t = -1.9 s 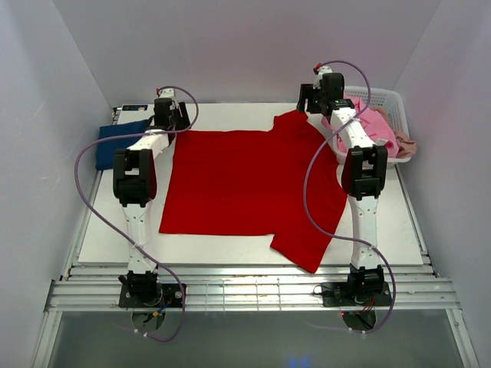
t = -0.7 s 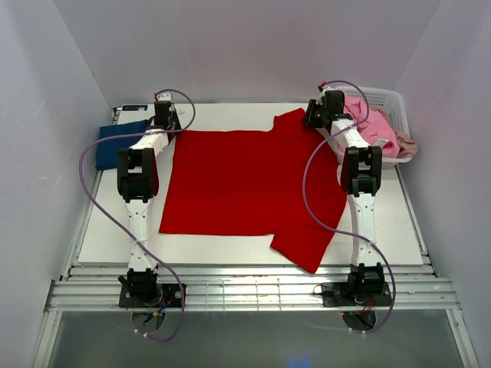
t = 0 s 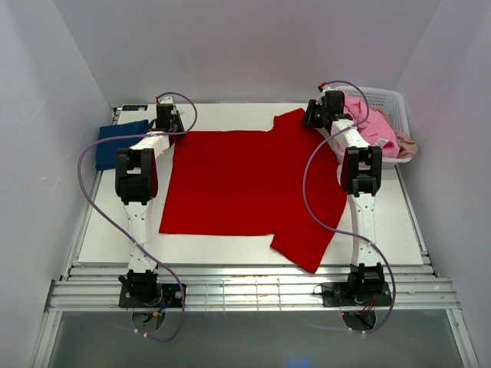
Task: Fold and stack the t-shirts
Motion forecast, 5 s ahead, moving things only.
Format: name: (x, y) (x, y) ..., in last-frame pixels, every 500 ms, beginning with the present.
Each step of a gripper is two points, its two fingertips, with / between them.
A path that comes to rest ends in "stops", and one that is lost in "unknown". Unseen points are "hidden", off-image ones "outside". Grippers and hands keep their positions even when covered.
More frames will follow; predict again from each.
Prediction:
red t-shirt: (259, 186) (259, 186) (259, 187) (258, 193) (258, 200) stops
robot's left gripper: (177, 133)/(184, 131) (181, 130)/(181, 130) (175, 125)/(175, 125) (177, 138)/(177, 138) (170, 149)/(170, 149) (169, 164)/(172, 163) (180, 147)/(180, 147) (252, 151)/(252, 151) (262, 160)/(262, 160) (261, 166)/(261, 166) (261, 167)/(261, 167)
robot's right gripper: (302, 120)/(308, 121) (301, 119)/(302, 119) (306, 115)/(307, 115) (312, 133)/(312, 133) (312, 157)/(313, 157) (316, 171)/(318, 171) (313, 156)/(328, 155) (309, 159)/(323, 158) (312, 159)/(325, 158) (317, 166)/(318, 166) (318, 181)/(320, 180)

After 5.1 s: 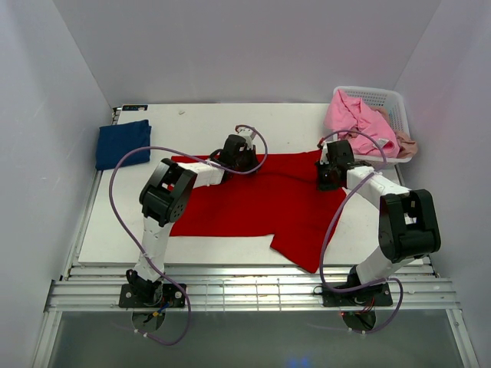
robot's left gripper: (261, 167)/(261, 167) (262, 167)/(262, 167) (263, 168)/(263, 168) (261, 168)/(261, 168) (260, 169)/(260, 169) (260, 169)/(260, 169) (259, 169)/(259, 169) (258, 169)/(258, 169) (256, 170)/(256, 170) (247, 169)/(247, 169) (235, 168)/(235, 168)
robot's right gripper: (318, 188)/(320, 188) (305, 180)/(317, 179) (296, 154)/(307, 154) (299, 159)/(309, 158) (304, 163)/(305, 163) (299, 174)/(300, 174) (298, 193)/(300, 193) (302, 169)/(303, 169) (306, 152)/(319, 149) (323, 159)/(324, 159) (321, 159)/(322, 159)

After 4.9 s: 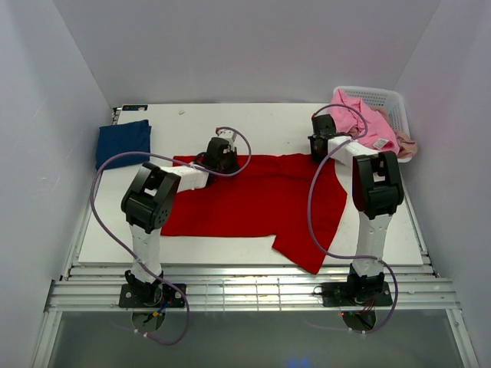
red t-shirt: (259, 202) (257, 196) (256, 188) (254, 181) stops
robot's left gripper: (238, 168)/(238, 168) (221, 162)/(221, 162) (216, 148)/(216, 148) (216, 143)/(216, 143) (210, 139)/(227, 137) (178, 164)/(198, 161) (175, 168)/(195, 164) (175, 173)/(194, 168) (181, 182)/(200, 177) (185, 181)/(203, 177) (187, 184)/(205, 179)
robot's right gripper: (321, 160)/(321, 160) (320, 154)/(321, 154) (317, 146)/(318, 146) (315, 142)/(319, 141) (312, 121)/(321, 121) (304, 146)/(312, 146) (304, 141)/(312, 141) (306, 139)/(307, 139) (307, 141)/(308, 141) (302, 173)/(302, 173) (293, 160)/(301, 159)

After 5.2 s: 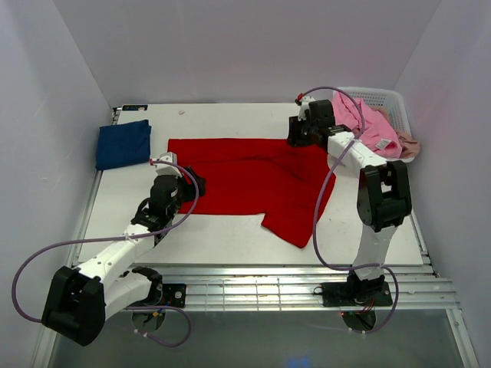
robot's right gripper: (288, 142)/(297, 140) (282, 144)/(290, 143) (282, 146)/(288, 145) (282, 149)/(287, 148) (285, 160)/(285, 159) (273, 175)/(273, 175) (272, 182)/(273, 181) (273, 160)/(282, 157) (275, 167)/(284, 165) (276, 174)/(284, 171) (275, 177)/(282, 175)

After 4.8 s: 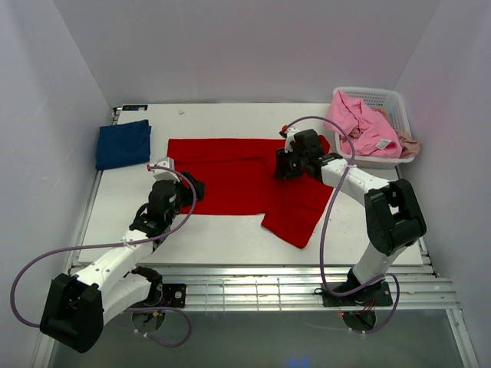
robot's left gripper: (186, 188)/(204, 183) (186, 189)/(204, 184) (185, 190)/(204, 185) (184, 189)/(203, 184) (184, 189)/(203, 184) (183, 191)/(202, 185) (183, 191)/(203, 185) (182, 166)/(188, 164) (182, 148)/(182, 148) (179, 145)/(179, 145) (175, 143)/(175, 143)
robot's right gripper: (275, 174)/(283, 172) (273, 184)/(281, 182) (269, 175)/(276, 173) (269, 173)/(274, 172) (267, 173)/(267, 173) (257, 175)/(262, 174) (265, 160)/(267, 159) (288, 161)/(289, 161) (300, 157)/(301, 157) (304, 164)/(305, 164) (309, 162)/(310, 162)

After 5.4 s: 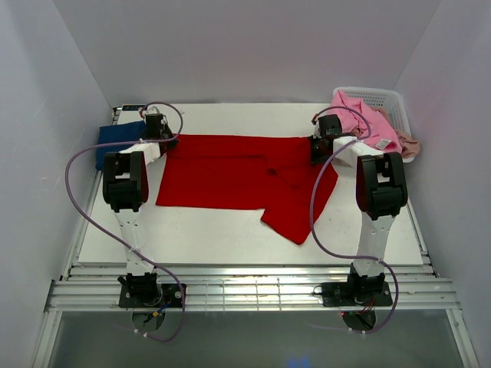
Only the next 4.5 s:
red t-shirt: (253, 178) (252, 178) (252, 179) (252, 179) (252, 179) (252, 179) (252, 179) (252, 179) (251, 177) (248, 168)
robot's left gripper: (173, 143)/(173, 143) (161, 146)/(176, 138) (160, 178)/(181, 169) (151, 208)/(171, 198) (150, 206)/(170, 196) (148, 204)/(168, 194) (149, 205)/(162, 198) (155, 203)/(158, 201) (158, 198)/(158, 198) (157, 185)/(157, 185)
robot's right gripper: (313, 162)/(314, 162) (311, 147)/(318, 146) (295, 201)/(303, 199) (294, 225)/(303, 223) (298, 240)/(308, 237) (301, 240)/(303, 239) (303, 239)/(304, 239) (304, 239)/(304, 239) (297, 212)/(298, 212) (311, 177)/(312, 177)

